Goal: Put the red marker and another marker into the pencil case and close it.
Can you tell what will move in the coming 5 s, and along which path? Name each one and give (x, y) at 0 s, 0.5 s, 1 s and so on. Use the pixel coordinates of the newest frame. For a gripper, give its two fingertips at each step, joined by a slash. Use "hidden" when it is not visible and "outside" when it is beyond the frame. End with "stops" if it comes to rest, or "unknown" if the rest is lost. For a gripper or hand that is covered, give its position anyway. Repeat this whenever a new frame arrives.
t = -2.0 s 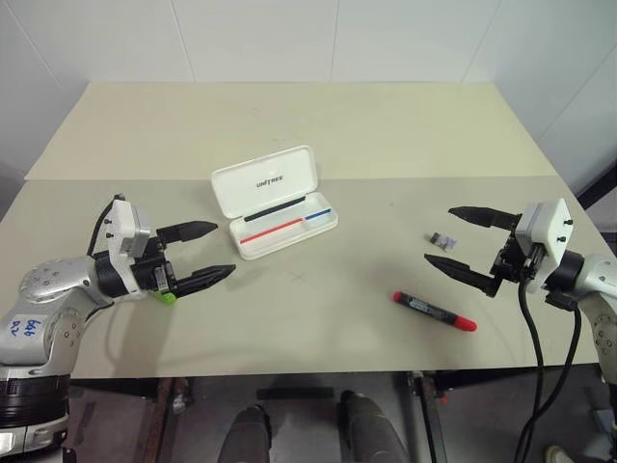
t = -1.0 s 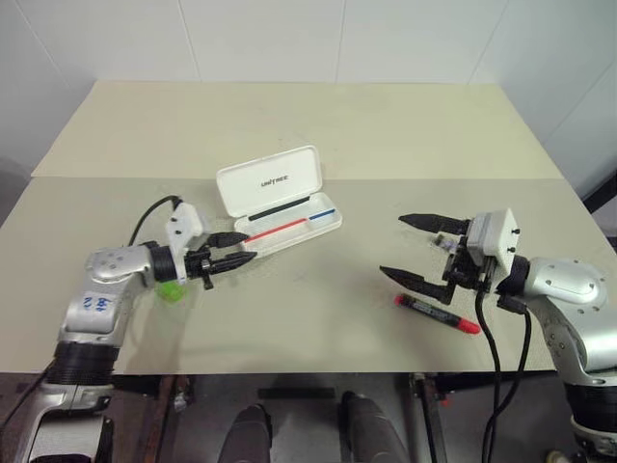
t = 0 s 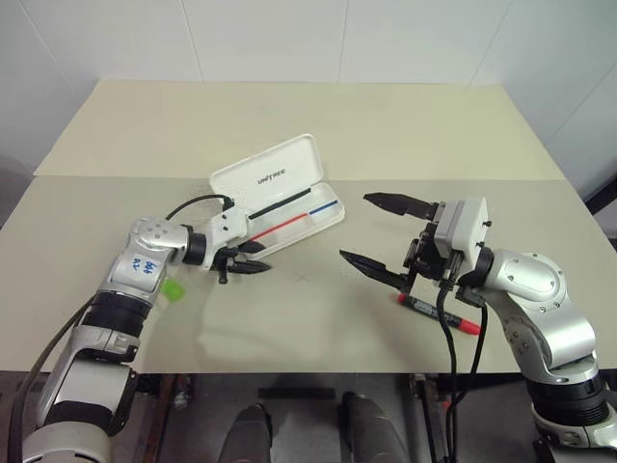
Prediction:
white pencil case: (278, 196) (291, 207) (303, 220) (312, 243) (313, 248) stops
red and black marker: (436, 312) (436, 312) (436, 312) (436, 312) (436, 312) (436, 312) (436, 312) (431, 306) (418, 266) (338, 259) (313, 259)
left gripper: (266, 247)/(273, 267) (272, 252)/(275, 260) (278, 262)/(280, 268) (282, 288)/(285, 294) (294, 266)/(296, 290) (254, 252)/(253, 306) (243, 251)/(236, 305) (245, 248)/(237, 303) (234, 242)/(229, 297) (223, 249)/(222, 301) (222, 254)/(223, 305)
right gripper: (362, 196)/(338, 251) (363, 181)/(336, 237) (361, 179)/(336, 238) (363, 188)/(340, 245) (363, 192)/(341, 247) (410, 234)/(389, 280) (445, 292)/(431, 331) (440, 298)/(433, 316) (426, 263)/(420, 277) (345, 253)/(344, 267) (320, 248)/(319, 268)

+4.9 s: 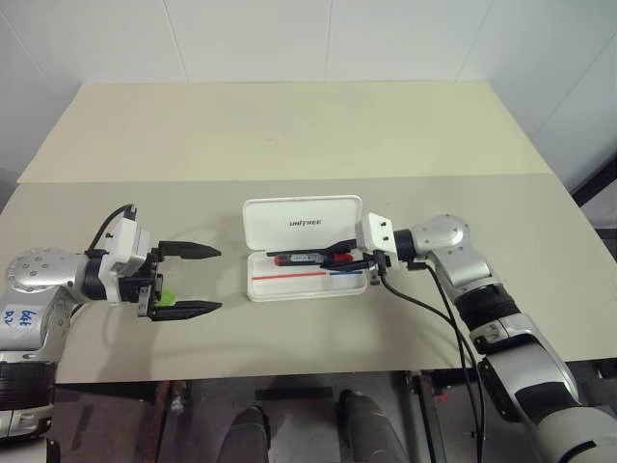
green highlighter: (154, 282) (154, 282) (154, 282) (154, 282) (154, 282) (154, 282) (154, 282) (157, 269) (151, 205) (238, 135) (290, 227)
left gripper: (222, 254)/(223, 305) (224, 255)/(226, 305) (219, 235)/(235, 281) (180, 235)/(217, 258) (132, 270)/(185, 274) (125, 280)/(180, 283) (131, 280)/(184, 283) (150, 287)/(169, 285) (141, 232)/(167, 226) (212, 160)/(233, 174) (264, 233)/(273, 251)
right gripper: (322, 250)/(319, 266) (312, 242)/(316, 274) (340, 230)/(341, 279) (377, 227)/(374, 280) (391, 229)/(389, 280) (382, 229)/(381, 281) (377, 225)/(374, 278) (374, 221)/(371, 275) (378, 220)/(372, 274) (420, 213)/(410, 265) (418, 220)/(406, 275)

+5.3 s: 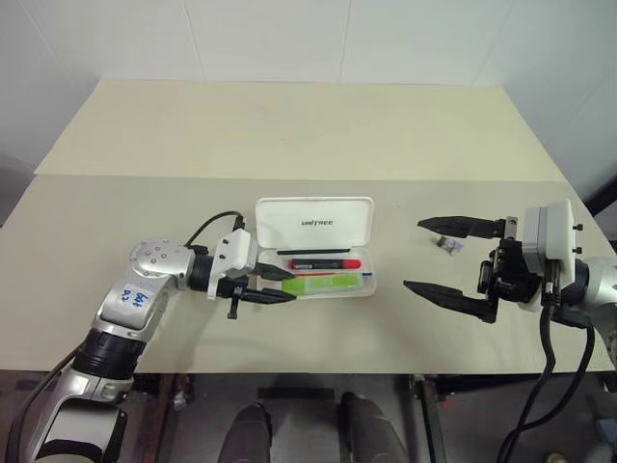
green highlighter: (321, 283) (311, 284) (305, 283) (302, 280) (302, 277) (301, 273) (300, 278) stops
left gripper: (295, 277)/(297, 297) (286, 277)/(288, 296) (281, 275)/(283, 294) (278, 272)/(280, 291) (278, 268)/(279, 287) (278, 264)/(279, 283) (283, 262)/(281, 291) (291, 254)/(286, 296) (299, 227)/(292, 279) (293, 201)/(281, 258) (289, 199)/(279, 256)
right gripper: (416, 224)/(403, 282) (415, 222)/(398, 280) (411, 221)/(393, 278) (409, 221)/(389, 277) (409, 223)/(388, 279) (408, 225)/(388, 281) (409, 225)/(388, 280) (413, 223)/(390, 276) (429, 222)/(405, 261) (440, 224)/(419, 252) (440, 231)/(424, 249)

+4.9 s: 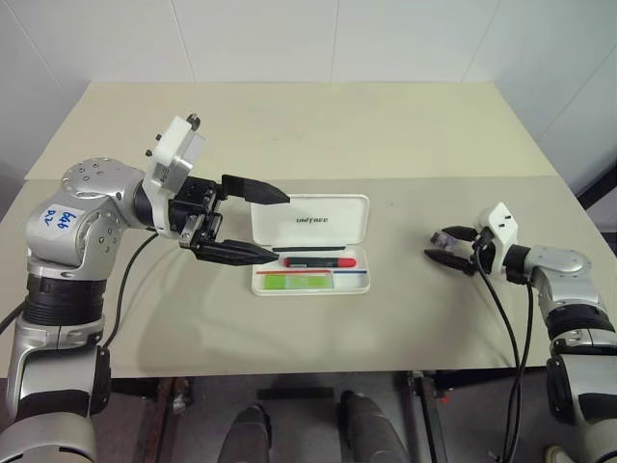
small purple and black eraser: (444, 242) (439, 240) (358, 255) (347, 274) (345, 280) stops
left gripper: (290, 200)/(280, 257) (286, 199)/(276, 256) (267, 244)/(258, 294) (267, 255)/(259, 306) (267, 257)/(260, 308) (263, 254)/(259, 304) (257, 248)/(255, 292) (248, 235)/(247, 254) (235, 210)/(237, 214) (240, 206)/(242, 210) (271, 215)/(272, 218)
right gripper: (442, 230)/(423, 251) (433, 237)/(428, 244) (352, 250)/(349, 262) (343, 267)/(339, 280) (340, 263)/(336, 284) (357, 247)/(351, 283) (387, 229)/(378, 277) (408, 222)/(396, 271) (420, 215)/(405, 266) (420, 213)/(403, 264) (418, 213)/(401, 263)

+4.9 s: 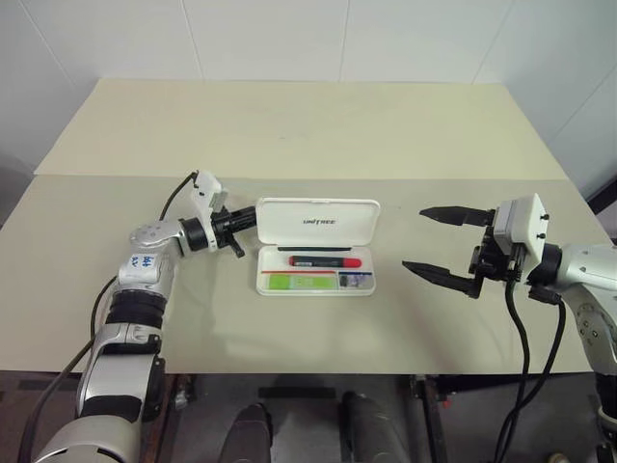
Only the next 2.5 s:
white pencil case: (317, 247) (315, 272) (316, 275) stops
green highlighter: (301, 282) (304, 294) hidden hidden hidden hidden
left gripper: (271, 208)/(273, 212) (269, 239)/(270, 243) (287, 256)/(288, 260) (305, 272)/(306, 276) (293, 259)/(296, 269) (238, 232)/(249, 257)
right gripper: (418, 212)/(401, 262) (416, 214)/(399, 264) (413, 215)/(395, 264) (410, 216)/(390, 264) (407, 215)/(388, 262) (413, 206)/(393, 252)

